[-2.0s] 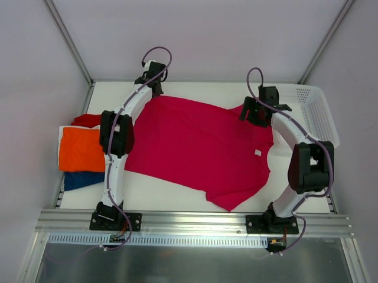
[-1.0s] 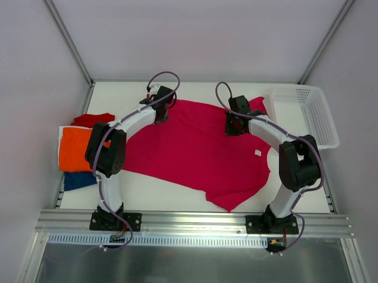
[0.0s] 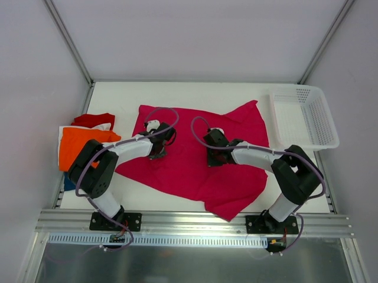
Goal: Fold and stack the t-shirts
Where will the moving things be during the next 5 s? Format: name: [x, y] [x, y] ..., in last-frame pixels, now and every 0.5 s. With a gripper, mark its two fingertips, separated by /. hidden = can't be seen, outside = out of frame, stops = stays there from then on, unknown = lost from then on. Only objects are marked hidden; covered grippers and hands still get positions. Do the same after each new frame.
crimson t-shirt: [198, 156] [199, 164] [200, 170] stops
robot's left gripper: [157, 156]/[157, 156] [158, 171]/[158, 171] [159, 173]/[160, 173] [135, 128]/[156, 120] [133, 130]/[151, 124] [136, 123]/[153, 116] [137, 117]/[154, 112] [136, 119]/[153, 113] [138, 120]/[151, 115] [140, 120]/[149, 117] [140, 120]/[149, 117]
robot's right gripper: [210, 165]/[210, 165] [216, 179]/[216, 179] [226, 180]/[227, 180] [232, 133]/[255, 135] [241, 118]/[259, 122] [245, 113]/[262, 117] [250, 109]/[266, 113] [252, 111]/[263, 114] [252, 116]/[257, 117] stops

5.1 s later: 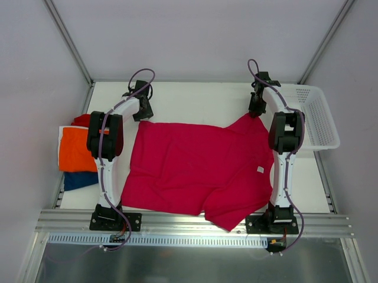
crimson t-shirt: [200, 170] [200, 170] [201, 169] [201, 170] [201, 170] [200, 170] [200, 171] [200, 174] [200, 177] [200, 179] [199, 180]
robot's left gripper: [141, 120]/[148, 117] [144, 118]/[144, 118] [139, 113]/[140, 113] [136, 124]/[150, 120] [142, 121]/[143, 121] [138, 127]/[138, 127] [135, 122]/[135, 122] [132, 127]/[133, 127] [129, 137]/[129, 137] [129, 141]/[130, 141] [121, 150]/[139, 143]
robot's right gripper: [253, 117]/[254, 117] [254, 118]/[254, 118] [263, 107]/[263, 107] [258, 119]/[258, 119] [258, 119]/[258, 119] [256, 119]/[256, 119] [255, 127]/[255, 127] [258, 131]/[258, 131] [264, 143]/[264, 143] [266, 156]/[266, 156] [256, 163]/[272, 165]

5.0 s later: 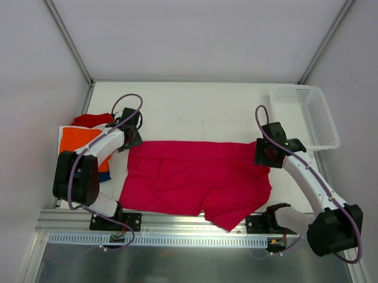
crimson t-shirt: [199, 180] [199, 180] [199, 180] [198, 176] [197, 167] [197, 160] [198, 159] [198, 159] [198, 159] [199, 158] [201, 151]
robot's left gripper: [124, 148]/[135, 144] [129, 133]/[133, 131] [139, 142]/[139, 142] [144, 145]/[144, 145] [149, 133]/[149, 133] [141, 125]/[142, 124] [140, 124]/[141, 124] [142, 116]/[143, 116] [146, 131]/[147, 131] [149, 129]/[149, 128] [146, 123]/[146, 122]
robot's right gripper: [258, 163]/[270, 165] [263, 146]/[266, 146] [243, 154]/[243, 154] [237, 151]/[237, 151] [232, 136]/[232, 136] [238, 121]/[238, 121] [244, 123]/[244, 123] [249, 112]/[249, 112] [244, 134]/[244, 134] [242, 129]/[242, 129] [241, 122]/[241, 122]

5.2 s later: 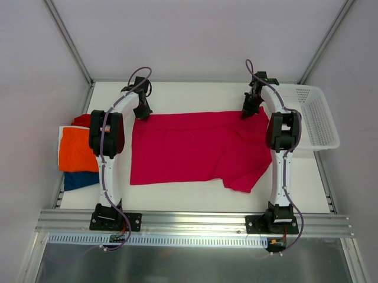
robot's left gripper: [146, 120]/[146, 120] [133, 108]/[150, 101] [135, 165]/[150, 161] [133, 177]/[149, 173] [124, 180]/[140, 175] [126, 182]/[140, 178] [131, 184]/[145, 180] [135, 183]/[144, 179] [136, 182]/[144, 179] [136, 182]/[144, 179] [139, 180]/[142, 180]
robot's right gripper: [243, 119]/[243, 119] [249, 95]/[261, 97] [240, 173]/[250, 174] [235, 179]/[246, 180] [226, 178]/[236, 178] [226, 177]/[236, 177] [225, 176]/[236, 176] [226, 176]/[236, 176] [232, 174]/[241, 174] [231, 180]/[240, 180] [236, 181]/[236, 181]

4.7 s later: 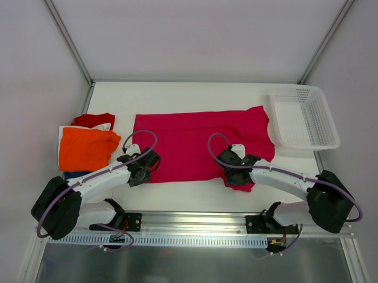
crimson t-shirt: [202, 148] [203, 148] [207, 150] [207, 152] [208, 149] [207, 143] [207, 141] stops
robot's left gripper: [136, 182]/[144, 179] [140, 180]/[142, 180] [140, 179]/[142, 178] [139, 173]/[141, 172] [144, 157]/[146, 157] [140, 143]/[142, 142] [144, 141]/[146, 141] [143, 139]/[144, 139] [139, 137]/[147, 137] [127, 124]/[147, 119] [141, 136]/[160, 133]
robot's right gripper: [232, 181]/[236, 181] [242, 180]/[242, 180] [254, 174]/[254, 174] [259, 169]/[259, 169] [265, 157]/[265, 157] [267, 133]/[267, 133] [267, 120]/[267, 120] [273, 114]/[273, 114] [272, 117]/[272, 117] [261, 105]/[280, 108] [255, 115]/[272, 118]

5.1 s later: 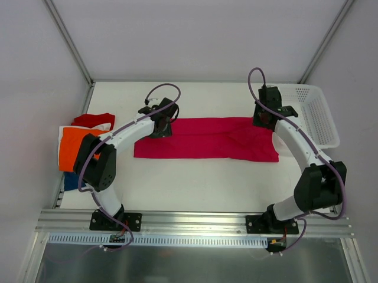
crimson t-shirt: [207, 138] [207, 138] [207, 138] [200, 146] [200, 151] stops
robot's left gripper: [144, 137]/[162, 135] [147, 142]/[165, 141] [146, 149]/[163, 148] [148, 176]/[165, 174] [176, 191]/[193, 191] [197, 191]/[215, 193] [163, 185]/[182, 187] [162, 187]/[181, 189] [168, 195]/[186, 198] [172, 199]/[190, 202] [188, 203]/[199, 204]
robot's right gripper: [257, 123]/[260, 123] [250, 134]/[250, 134] [246, 137]/[246, 137] [238, 126]/[238, 126] [230, 117]/[230, 117] [225, 113]/[226, 113] [241, 107]/[245, 107] [241, 129]/[241, 129] [238, 125]/[238, 125] [234, 124]/[234, 124] [231, 122]/[231, 122]

